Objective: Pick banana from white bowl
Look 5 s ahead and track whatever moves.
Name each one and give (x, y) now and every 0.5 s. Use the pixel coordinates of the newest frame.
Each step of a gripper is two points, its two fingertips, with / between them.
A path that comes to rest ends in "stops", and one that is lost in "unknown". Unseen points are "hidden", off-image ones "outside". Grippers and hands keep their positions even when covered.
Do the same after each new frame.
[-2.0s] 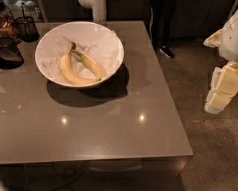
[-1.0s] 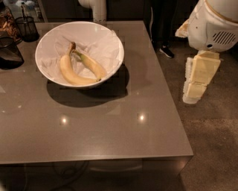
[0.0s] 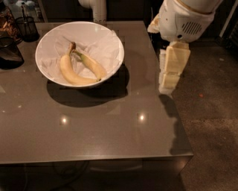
robot gripper: (166, 93)/(163, 88) (146, 84)/(143, 80) (126, 75)/(124, 71) (112, 71)/(110, 67) (103, 70)/(102, 65) (101, 64)/(103, 59) (100, 58)/(104, 52) (100, 54)/(106, 47) (96, 58)/(103, 50) (93, 60)/(100, 51) (92, 61)/(99, 52)

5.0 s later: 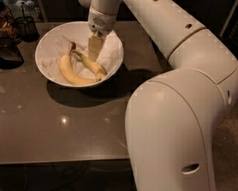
robot gripper: (92, 61)/(99, 52) (93, 63)/(100, 53) (94, 64)/(101, 54) (95, 66)/(102, 56) (96, 67)/(103, 57) (96, 68)/(104, 58) (96, 68)/(104, 58) (96, 68)/(104, 58) (96, 68)/(104, 58) (95, 68)/(103, 58) (92, 69)/(101, 59)

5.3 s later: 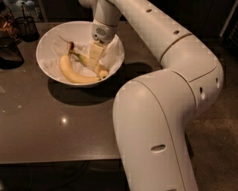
banana with green stem: (92, 65) (96, 62) (97, 61) (97, 61) (97, 61) (97, 61) (97, 61) (96, 61) (97, 62) (94, 56) (93, 52)
curved yellow banana: (72, 71) (76, 68) (77, 68) (77, 68) (77, 68) (77, 68) (77, 68) (77, 68) (77, 68) (76, 67) (75, 67)
white bowl with paper liner: (80, 54) (84, 51) stops
robot gripper: (90, 70)/(100, 59) (89, 67)/(98, 58) (87, 69)/(96, 59) (87, 67)/(94, 57) (89, 65)/(96, 56) (92, 65)/(99, 56) (93, 66)/(99, 58) (94, 65)/(100, 59) (95, 65)/(99, 59) (94, 59)/(98, 54) (93, 55)/(97, 50)

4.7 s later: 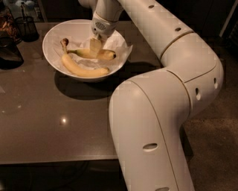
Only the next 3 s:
banana with green stem: (94, 54) (93, 51) (93, 49) (99, 39) (102, 36) (99, 37) (98, 39)
robot gripper: (93, 57)/(97, 52) (93, 54)/(97, 49) (92, 51)/(96, 46) (98, 42)/(102, 37) (100, 39)/(104, 34) (97, 41)/(101, 35) (95, 43)/(100, 37)

